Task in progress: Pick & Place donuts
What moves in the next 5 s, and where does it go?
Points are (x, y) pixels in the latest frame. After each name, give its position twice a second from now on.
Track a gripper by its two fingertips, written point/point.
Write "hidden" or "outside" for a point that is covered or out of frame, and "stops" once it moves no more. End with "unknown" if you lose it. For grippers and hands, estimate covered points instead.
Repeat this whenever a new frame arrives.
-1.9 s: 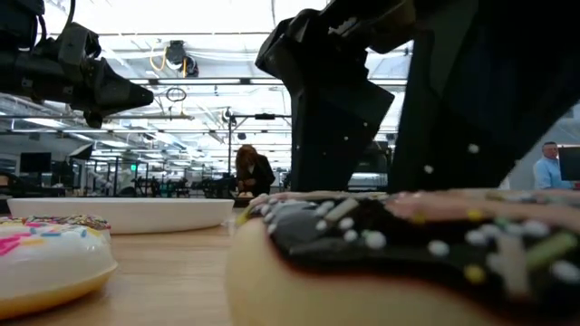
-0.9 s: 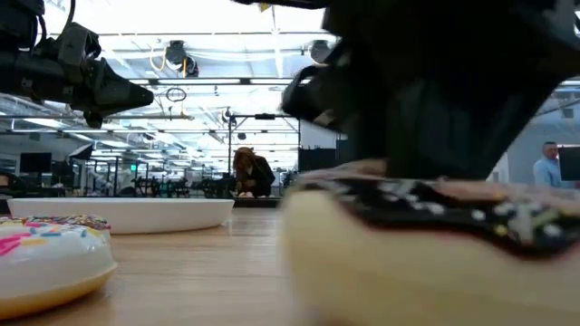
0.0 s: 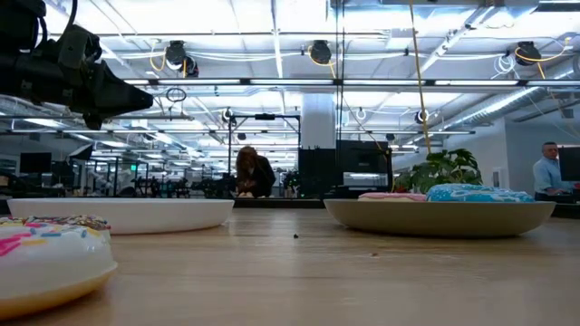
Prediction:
large chocolate-glazed donut: hidden (500, 13) (457, 56) (414, 100) (382, 147) (386, 182) (390, 191) (382, 188) (376, 188) stops
beige plate: (440, 216) (440, 216) (440, 216) (440, 216) (440, 216) (441, 216) (441, 217) (430, 216) (423, 216) stops
blue-frosted donut: (479, 200) (479, 200) (479, 200) (479, 200) (479, 200) (481, 201) (483, 204) (471, 206) (463, 206) stops
robot's right gripper: outside (455, 33)/(452, 36) (430, 48)/(428, 50) (367, 106)/(367, 107) (363, 158)/(363, 159) (375, 215)/(375, 215) (377, 213)/(376, 216) (383, 208)/(380, 212) (369, 179)/(364, 184) (362, 114)/(354, 125) (386, 43)/(385, 44)

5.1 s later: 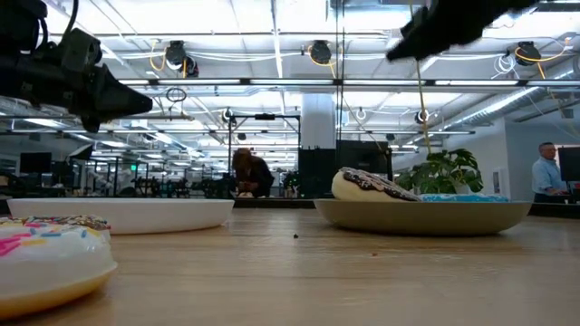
robot's left gripper: (155, 105)/(155, 102) (155, 104)/(155, 101) (156, 94)/(156, 91) (156, 92)/(157, 88) (154, 98)/(153, 94) (153, 77)/(151, 72) (140, 2)/(139, 1) outside outside outside outside
robot's right gripper: (389, 62)/(388, 63) (407, 82)/(407, 82) (434, 38)/(434, 38) (449, 43)/(449, 43) (451, 53)/(451, 53) (455, 76)/(455, 76) (453, 64)/(453, 64) (453, 67)/(453, 67) (453, 70)/(453, 70) (452, 56)/(452, 56) (452, 48)/(452, 48)

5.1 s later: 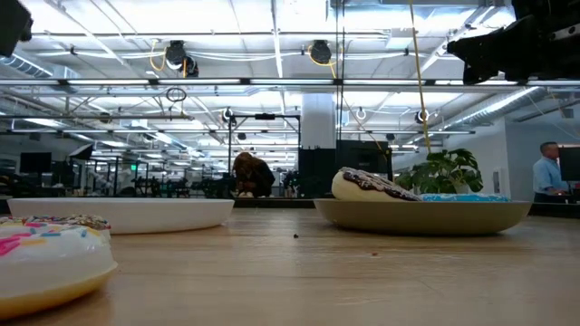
small red-frosted donut: hidden hidden hidden hidden hidden (134, 95) (170, 151) (173, 173) (178, 179) (173, 190) (174, 198)
robot's left gripper: outside outside outside outside outside (143, 103)/(142, 103) (162, 166)/(161, 166) (167, 175)/(166, 175) (180, 177)/(179, 177) (173, 201)/(173, 201) (175, 204)/(174, 204)

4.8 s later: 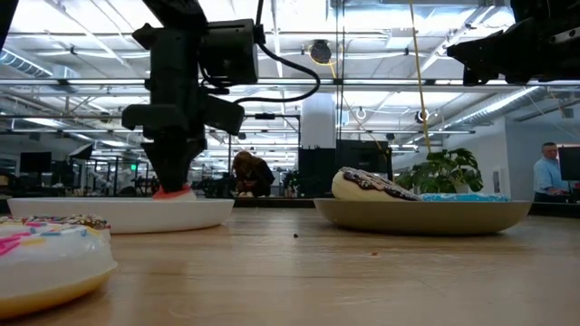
small red-frosted donut: (174, 197) (175, 199) (173, 193) (176, 179) (176, 183) (173, 182) (170, 181) (159, 179) (193, 136) (213, 131) (196, 144)
robot's left gripper: (175, 204)/(175, 204) (179, 203)/(175, 204) (181, 194)/(172, 195) (180, 180)/(168, 181) (182, 180)/(173, 183) (183, 180)/(178, 182) (187, 175)/(177, 180) (182, 175)/(166, 180) (215, 135)/(199, 130) (224, 143)/(215, 135) (229, 140)/(223, 132)
robot's right gripper: (452, 52)/(452, 52) (452, 52)/(452, 52) (452, 52)/(452, 52) (452, 53)/(452, 53) (440, 48)/(440, 48) (347, 48)/(347, 48) (234, 87)/(234, 87) (231, 110)/(231, 110) (238, 106)/(238, 106) (234, 105)/(234, 105) (212, 130)/(212, 130)

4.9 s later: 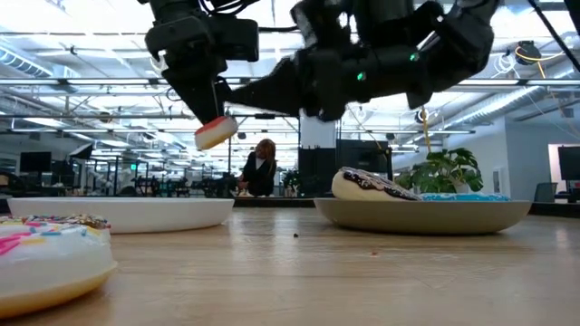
small red-frosted donut: (216, 132) (116, 189) (88, 199) (65, 206) stops
robot's left gripper: (228, 141)/(221, 133) (215, 146)/(205, 139) (169, 137)/(153, 125) (136, 87)/(130, 84) outside outside outside (135, 41)/(135, 41) (141, 73)/(141, 73) (163, 30)/(163, 30) (174, 47)/(162, 30)
robot's right gripper: (223, 108)/(223, 108) (205, 146)/(205, 146) (223, 136)/(223, 136) (342, 13)/(342, 13) outside (468, 4)/(468, 4) (469, 21)/(469, 21) (483, 18)/(483, 18) stops

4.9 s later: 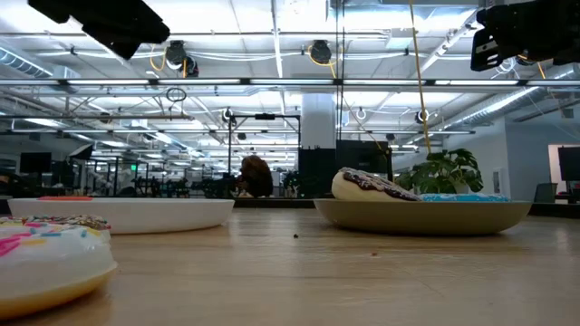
small chocolate sprinkle donut: (50, 235) (50, 235) (51, 235) (56, 235) (68, 212) (84, 172) (100, 132) (118, 102) (138, 78) (131, 87) (160, 115)
robot's left gripper: (172, 28)/(164, 18) (148, 117)/(112, 93) (110, 165)/(58, 147) (106, 205)/(47, 201) (106, 230)/(50, 233) (96, 238)/(68, 240) (105, 203)/(100, 203) (153, 70)/(152, 69) (155, 81)/(154, 80) (139, 95)/(137, 93) (179, 122)/(178, 121)

